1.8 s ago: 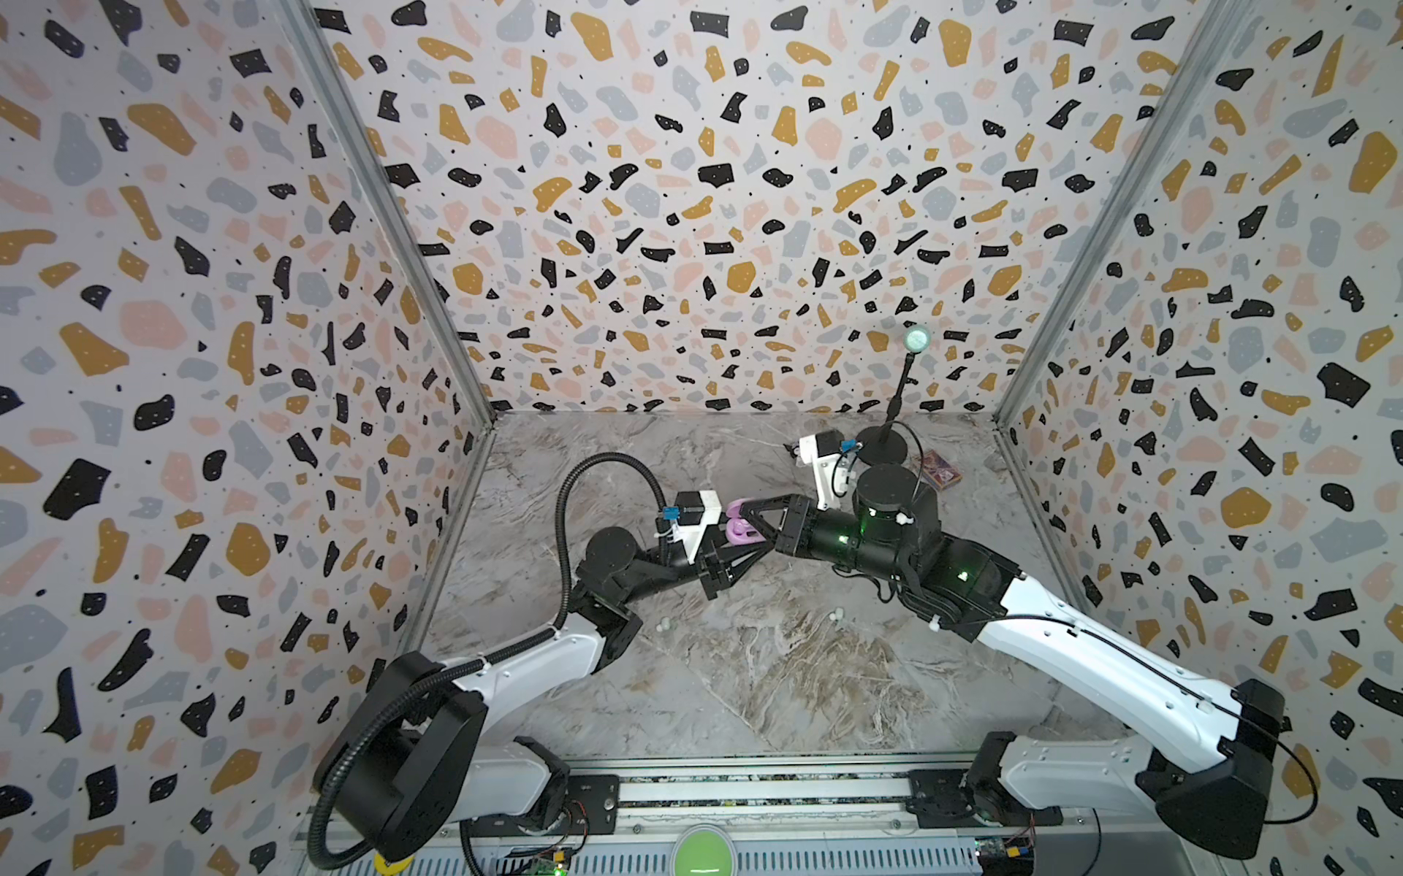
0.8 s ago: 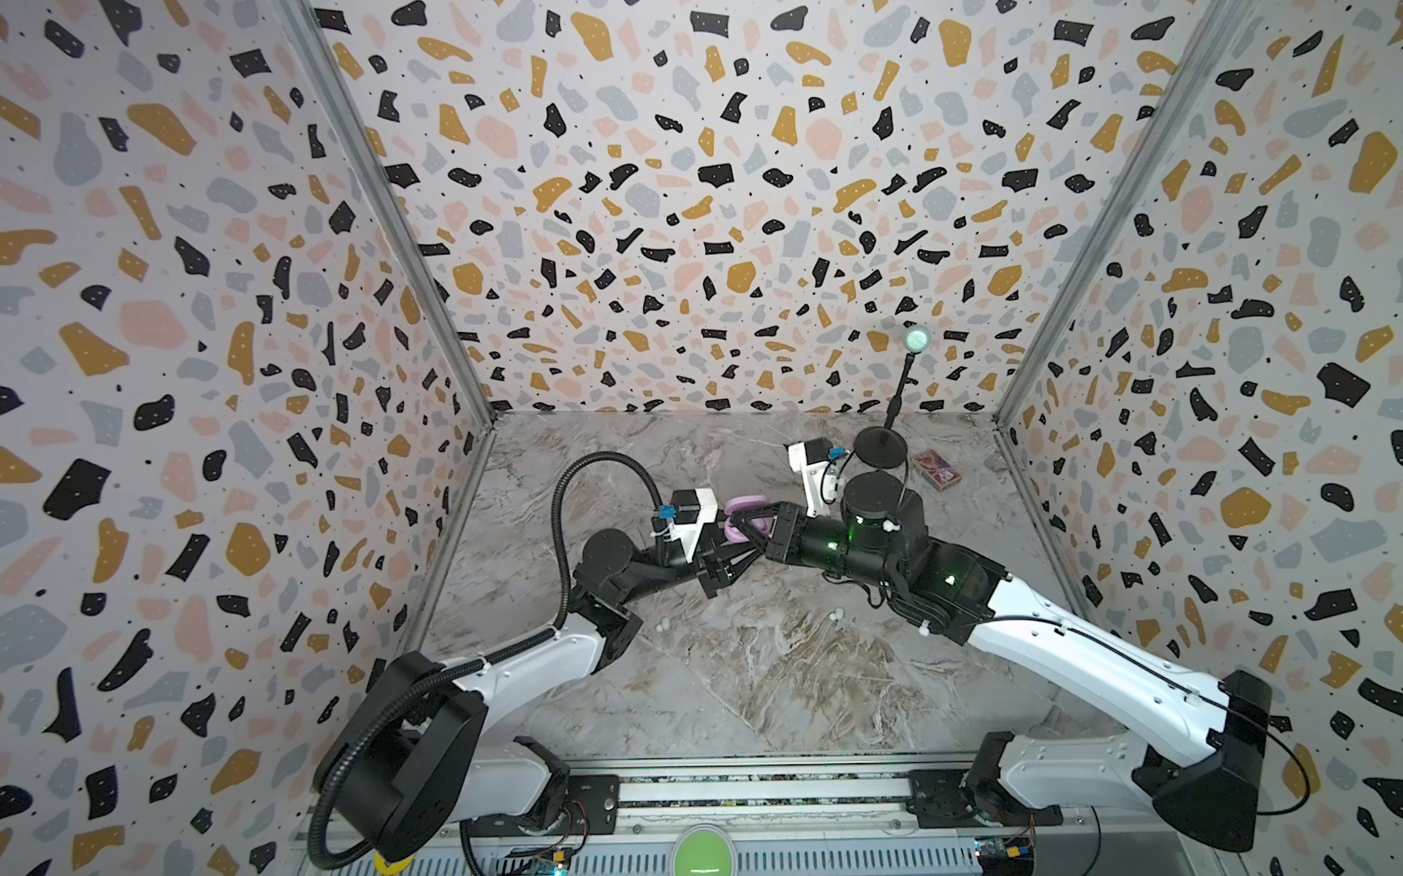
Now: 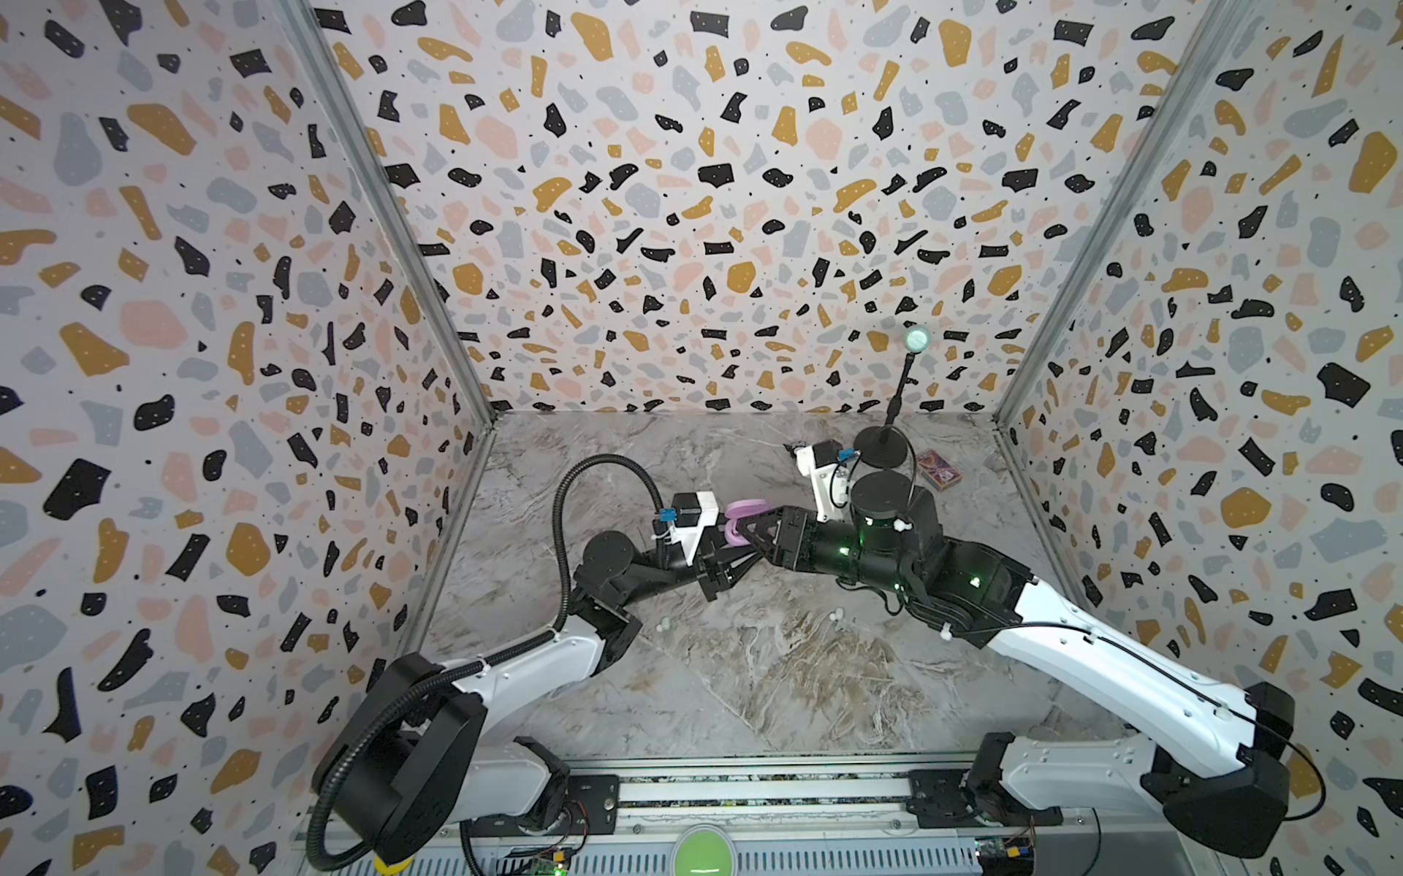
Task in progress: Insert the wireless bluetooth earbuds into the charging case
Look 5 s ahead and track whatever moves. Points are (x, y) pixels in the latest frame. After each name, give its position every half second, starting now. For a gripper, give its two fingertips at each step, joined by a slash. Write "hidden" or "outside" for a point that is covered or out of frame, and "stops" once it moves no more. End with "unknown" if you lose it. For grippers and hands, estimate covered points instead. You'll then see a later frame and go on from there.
pink charging case: (745, 521) (748, 523) (748, 529) (746, 534) hidden (745, 534) (750, 534) hidden hidden (938, 591) hidden
robot's left gripper: (762, 519)/(772, 543) (762, 522)/(772, 545) (761, 522)/(771, 545) (763, 525)/(773, 548) (763, 526)/(772, 549) (763, 527)/(773, 550) (753, 513)/(780, 567) (744, 512)/(778, 554) (713, 503)/(759, 530) (683, 499)/(735, 518) (637, 510)/(692, 517)
robot's right gripper: (738, 523)/(756, 526) (745, 472)/(776, 476) (737, 499)/(758, 499) (734, 531)/(769, 531) (716, 529)/(760, 527) (725, 538)/(759, 535) (787, 523)/(820, 526) (901, 556)/(934, 568) (923, 575)/(955, 587) (912, 582)/(960, 601) (855, 552)/(908, 560)

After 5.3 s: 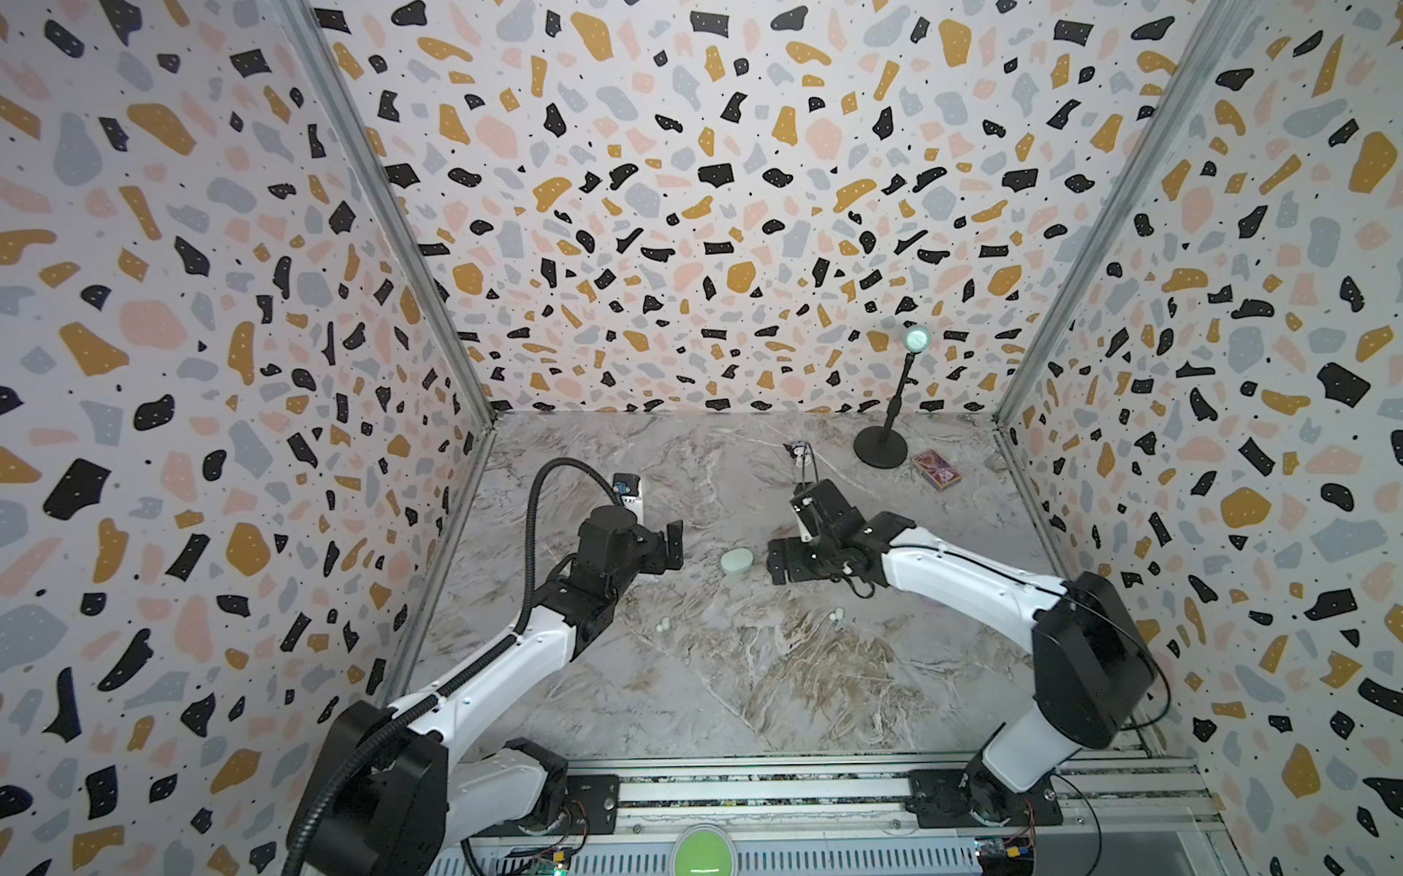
mint green charging case: (737, 561) hidden hidden hidden hidden hidden (767, 539) stops
robot's right gripper: (769, 564)/(818, 559) (705, 560)/(751, 547) (753, 573)/(800, 559) (755, 566)/(802, 553) (763, 562)/(810, 550) (784, 549)/(832, 541) (764, 533)/(811, 539) (753, 536)/(795, 545) (750, 529)/(788, 537) stops

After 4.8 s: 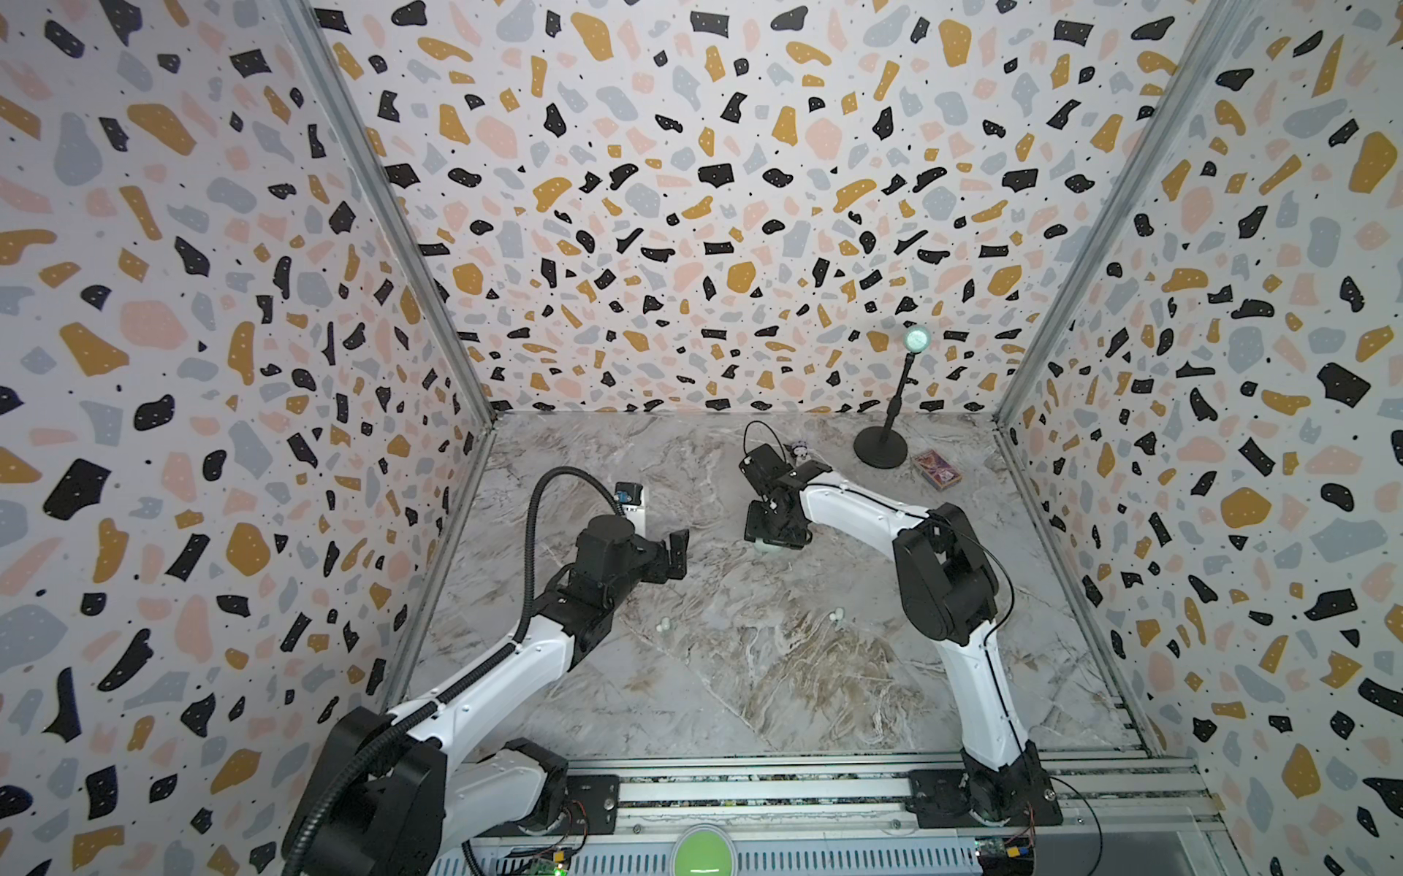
mint green charging case: (769, 539) (776, 537) (813, 526) (824, 542) (813, 559) stops
robot's left gripper: (630, 528)/(685, 534) (644, 531)/(696, 539) (733, 545)/(773, 577) (797, 543)/(824, 594) (815, 539)/(834, 586) (818, 552)/(833, 594) (820, 554)/(832, 591) stops
robot's right gripper: (752, 536)/(782, 540) (762, 535)/(793, 539) (799, 529)/(831, 531) (813, 547)/(842, 545) (798, 564)/(827, 560) stops

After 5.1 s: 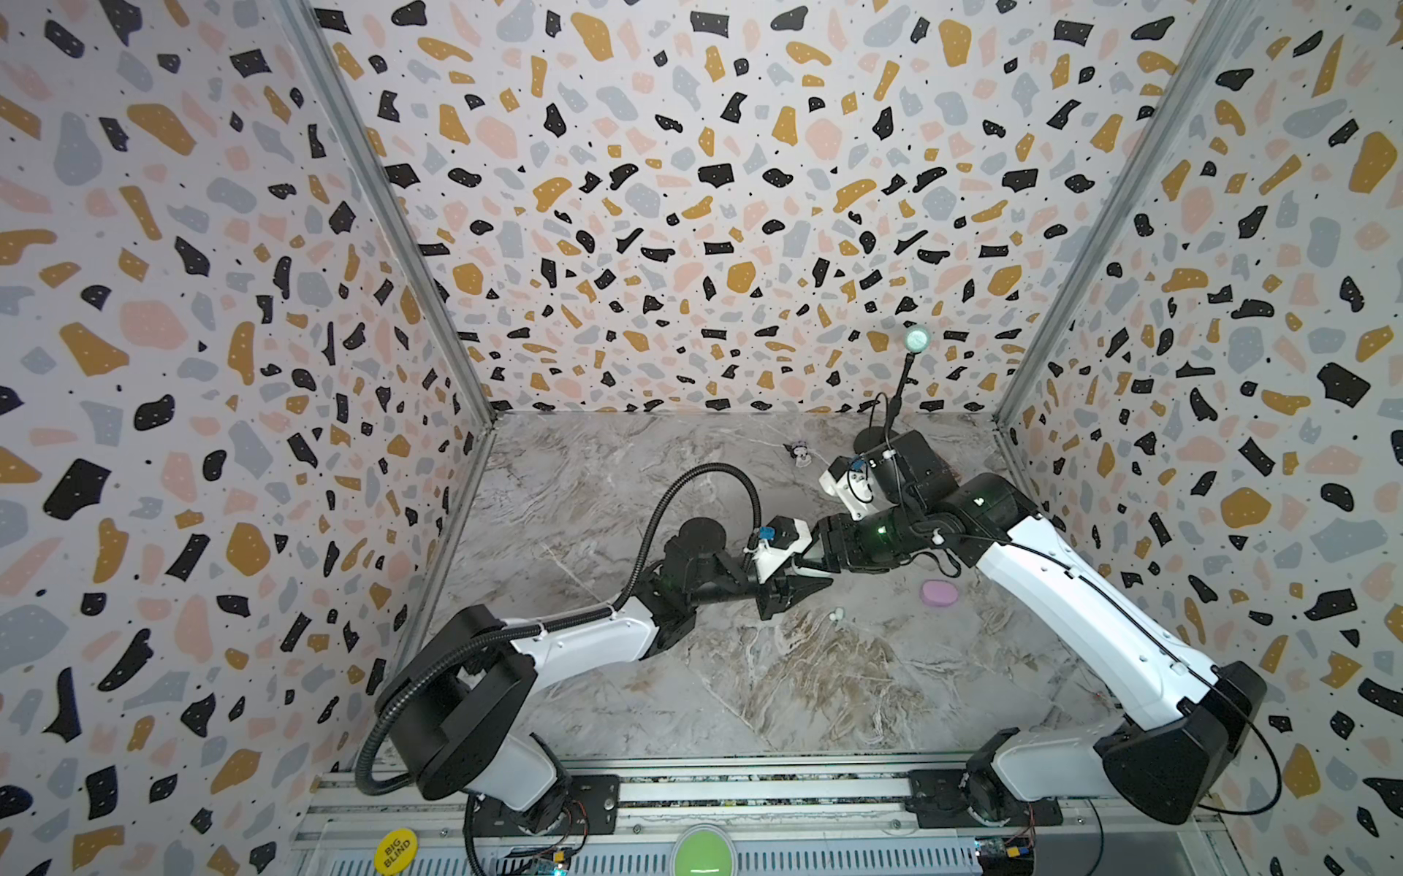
mint green charging case: (813, 565) (813, 566) (813, 572) (813, 579) (813, 580) (813, 582) (809, 578) (813, 578) (817, 577) (806, 568) (770, 533)
robot's left gripper: (824, 558)/(832, 583) (824, 559)/(832, 584) (824, 569)/(832, 593) (830, 579)/(835, 603) (829, 583)/(834, 607) (828, 585)/(833, 609) (824, 582)/(830, 605) (826, 584)/(832, 607) (834, 585)/(838, 609) (820, 573)/(826, 595) (778, 545)/(789, 565)
robot's right gripper: (797, 560)/(825, 562) (797, 556)/(832, 559) (826, 556)/(864, 550) (822, 594)/(857, 565) (817, 590)/(851, 560) (816, 593)/(849, 563) (824, 591)/(859, 560) (833, 564)/(873, 537) (831, 559)/(874, 532) (820, 552)/(865, 522) (824, 559)/(873, 549)

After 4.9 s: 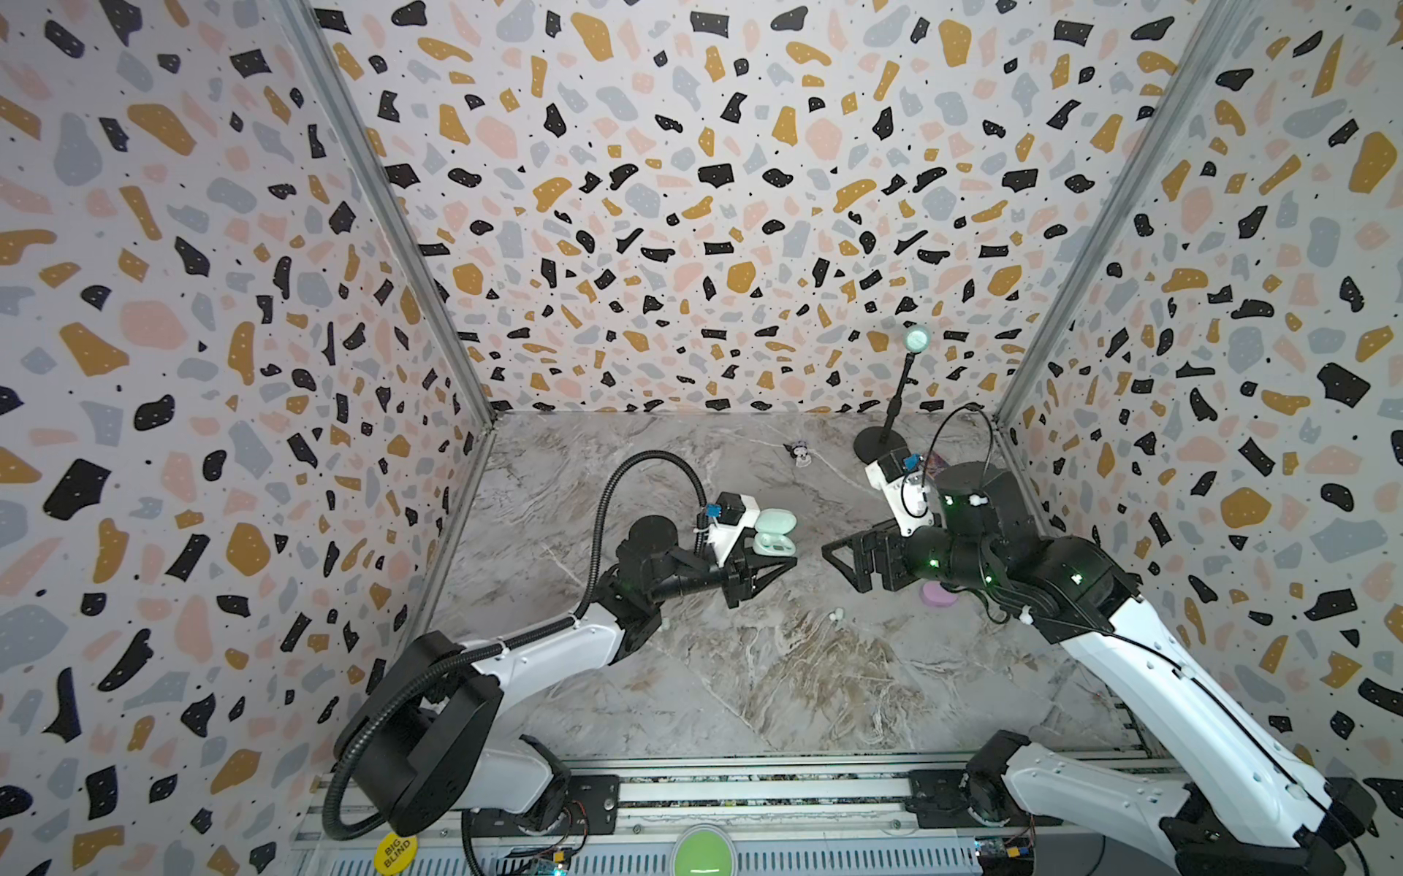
mint green charging case: (774, 532) (758, 534) (754, 537) (752, 534) (750, 532) (750, 532) (750, 532) (749, 531) (745, 528) (745, 526) (734, 521)
mint green earbud: (835, 618) (835, 618) (835, 618) (835, 618) (827, 618) (811, 615) (804, 613) (796, 607) (789, 600) stops
robot's left gripper: (786, 541)/(796, 561) (770, 540)/(782, 560) (765, 544)/(778, 562) (765, 541)/(777, 560) (763, 540)/(776, 558) (763, 539)/(776, 558) (763, 539)/(776, 558) (761, 537)/(774, 555) (758, 535)/(771, 552) (757, 534)/(770, 551) (742, 524)/(756, 539)
robot's right gripper: (824, 550)/(871, 531) (835, 597)/(879, 608) (820, 615)/(855, 629) (818, 602)/(848, 617) (803, 601)/(832, 615) (799, 600)/(828, 614) (788, 601)/(817, 613) (774, 595)/(802, 606) (767, 586)/(794, 597) stops

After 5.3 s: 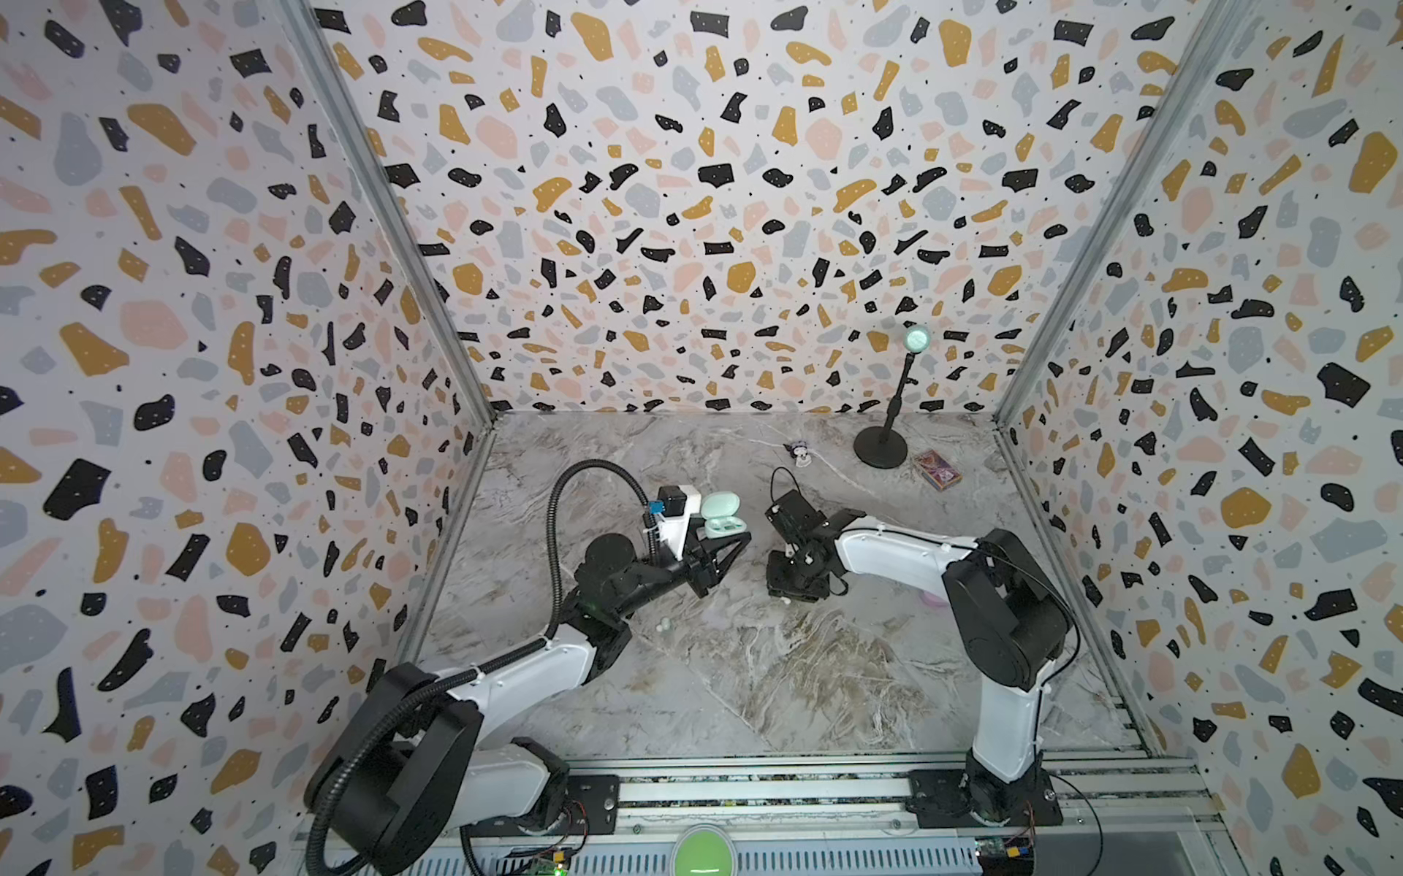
mint green charging case: (721, 515) (720, 515) (737, 527) (755, 535) (789, 548) (805, 561) stops
robot's left gripper: (734, 521)/(748, 535) (732, 520)/(746, 534) (738, 526)/(751, 540) (770, 545)/(779, 562) (803, 558)/(809, 579) (822, 570)/(826, 593) stops
robot's right gripper: (770, 591)/(789, 595) (778, 594)/(786, 595) (785, 599)/(792, 600) (802, 561)/(808, 561) (818, 569)/(822, 567) stops

